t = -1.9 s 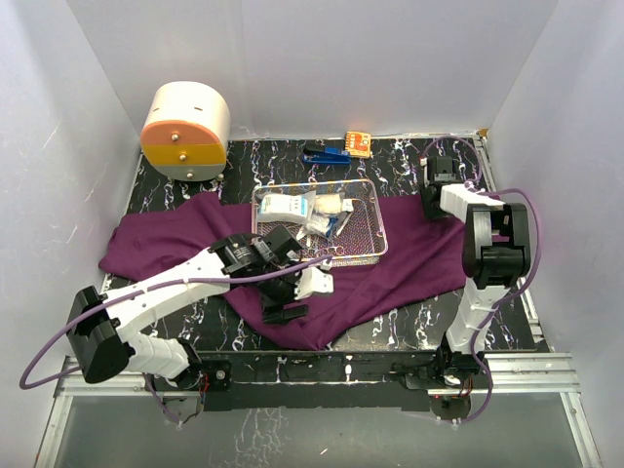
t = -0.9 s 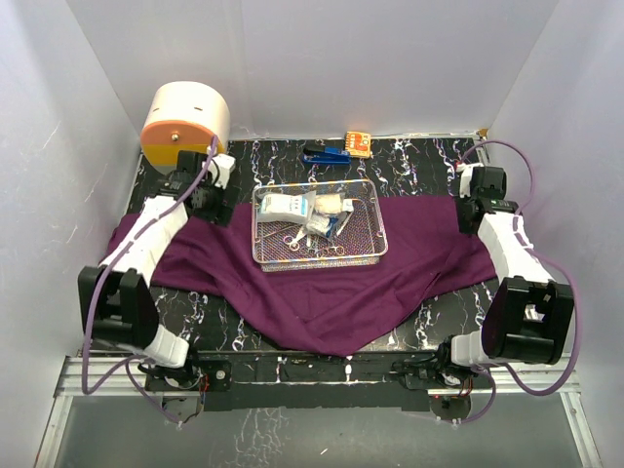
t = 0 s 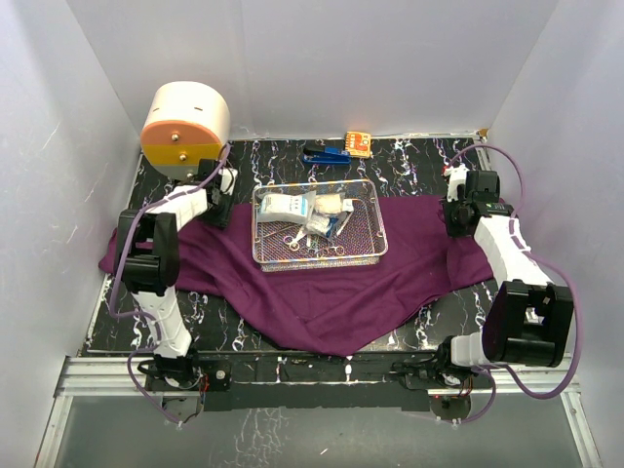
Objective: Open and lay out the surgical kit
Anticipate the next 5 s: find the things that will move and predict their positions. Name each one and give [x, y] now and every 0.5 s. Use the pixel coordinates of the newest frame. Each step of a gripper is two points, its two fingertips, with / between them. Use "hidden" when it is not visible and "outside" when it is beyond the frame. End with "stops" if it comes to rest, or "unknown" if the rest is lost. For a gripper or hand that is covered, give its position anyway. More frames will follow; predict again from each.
purple cloth wrap: [307, 260] [308, 260] [308, 260] [304, 268] [309, 279] [316, 285] [316, 285] [316, 285] [316, 281] [315, 275] [315, 272]
wire mesh tray of surgical supplies: [320, 224] [320, 224] [320, 224] [320, 224] [320, 224] [320, 224] [320, 224] [320, 224] [320, 222] [320, 215] [320, 210]
robot's left gripper: [212, 223]/[222, 226] [189, 230]/[190, 231] [145, 256]/[147, 256] [113, 287]/[115, 288] [113, 311]/[118, 315] [114, 271]/[147, 292] [158, 218]/[189, 230] [175, 228]/[202, 235] [175, 225]/[201, 232] [177, 210]/[203, 217] [174, 202]/[199, 207]
robot's right gripper: [449, 231]/[451, 231] [454, 227]/[457, 226] [474, 231]/[476, 231] [509, 250]/[512, 249] [522, 283]/[527, 282] [486, 272]/[513, 261] [451, 219]/[475, 211] [432, 223]/[449, 218] [432, 226]/[444, 221] [432, 213]/[443, 210] [436, 209]/[447, 206]

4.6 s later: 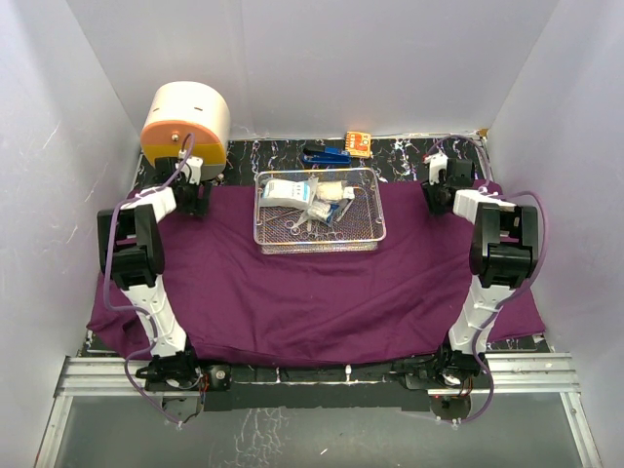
robot's left gripper: [177, 207]/[202, 213] [172, 201]/[197, 206] [168, 204]/[193, 207] [172, 211]/[197, 212] [173, 210]/[198, 211] [167, 205]/[193, 207] [165, 196]/[188, 198] [165, 199]/[189, 200] [163, 195]/[190, 196] [173, 216]/[196, 218] [170, 206]/[189, 210]
robot's right gripper: [433, 210]/[443, 207] [436, 208]/[448, 205] [433, 213]/[448, 210] [419, 219]/[436, 215] [416, 210]/[432, 205] [417, 204]/[429, 201] [417, 199]/[428, 196] [415, 208]/[429, 204] [414, 217]/[428, 214] [415, 219]/[431, 215] [415, 223]/[431, 219]

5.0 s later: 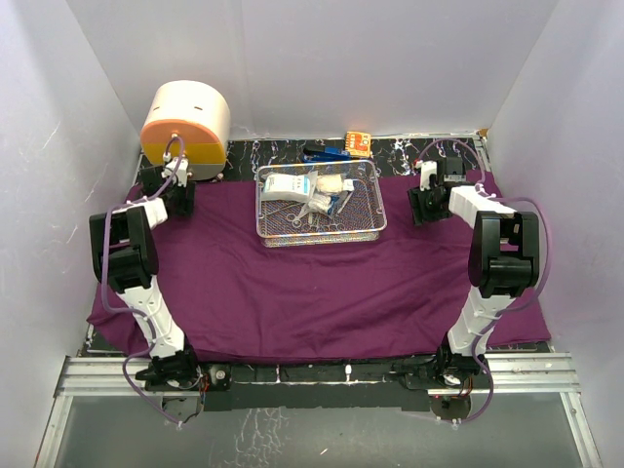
robot's left gripper: [170, 205]/[189, 209] [172, 200]/[185, 202] [179, 207]/[200, 206] [181, 190]/[204, 190] [180, 168]/[203, 169] [181, 161]/[203, 162] [189, 160]/[211, 162] [182, 169]/[207, 170] [186, 206]/[213, 206] [196, 215]/[215, 216] [208, 212]/[214, 213]

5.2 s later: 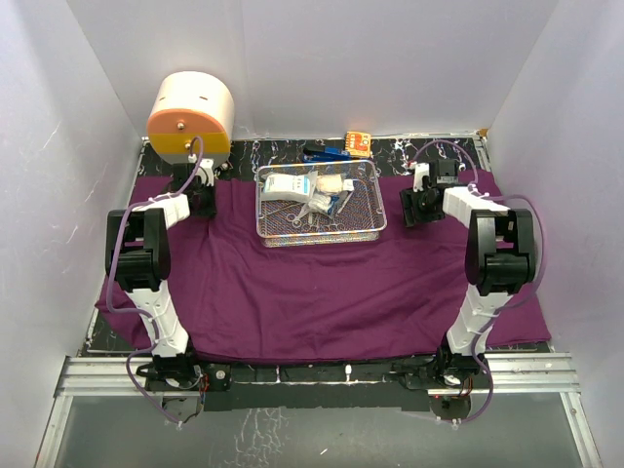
robot's left gripper: [213, 211]/[217, 212] [213, 211]/[214, 211] [208, 204]/[209, 204] [207, 200]/[208, 200] [202, 201]/[208, 200] [170, 205]/[185, 204] [159, 209]/[182, 205] [171, 178]/[195, 177] [174, 179]/[199, 178] [171, 186]/[197, 183] [161, 178]/[192, 177]
robot's right gripper: [406, 224]/[423, 221] [408, 217]/[413, 216] [407, 213]/[408, 213] [407, 206]/[409, 205] [407, 210]/[413, 209] [419, 214]/[432, 212] [435, 213]/[448, 211] [429, 214]/[442, 213] [427, 216]/[440, 215] [427, 216]/[440, 215] [432, 222]/[446, 220]

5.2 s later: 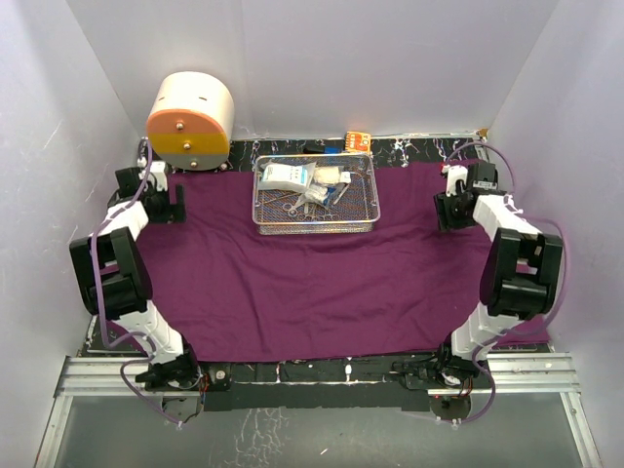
robot's left gripper: [157, 215]/[186, 214] [155, 241]/[187, 248] [156, 270]/[186, 280] [147, 283]/[175, 298] [154, 222]/[185, 231] [160, 213]/[191, 218] [166, 215]/[195, 219] [164, 219]/[194, 223] [162, 220]/[193, 223] [161, 215]/[191, 215] [163, 202]/[188, 201]
robot's right gripper: [441, 229]/[456, 225] [450, 272]/[465, 267] [456, 301]/[471, 294] [463, 317]/[477, 310] [445, 207]/[461, 203] [407, 178]/[420, 176] [414, 182]/[420, 182] [416, 177]/[418, 177] [415, 174]/[417, 174] [413, 176]/[423, 175] [423, 194]/[434, 191]

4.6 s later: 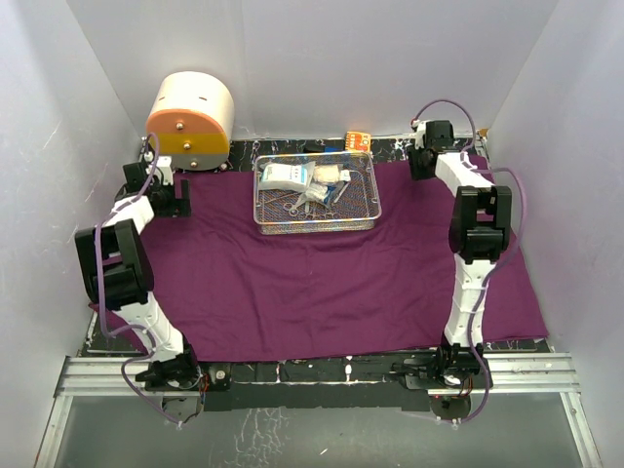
robot's left gripper: [160, 210]/[190, 210] [164, 200]/[186, 200] [174, 201]/[178, 201] [176, 199]/[177, 199] [174, 193]/[175, 193] [160, 200]/[180, 199] [168, 244]/[193, 249] [166, 280]/[191, 288] [163, 305]/[187, 315] [162, 261]/[187, 271] [170, 243]/[194, 249]
robot's right gripper: [415, 178]/[425, 176] [423, 199]/[434, 196] [423, 206]/[434, 203] [425, 206]/[435, 204] [426, 215]/[436, 213] [432, 222]/[443, 218] [438, 274]/[447, 269] [441, 297]/[450, 291] [445, 308]/[454, 302] [434, 272]/[443, 267] [426, 269]/[434, 266]

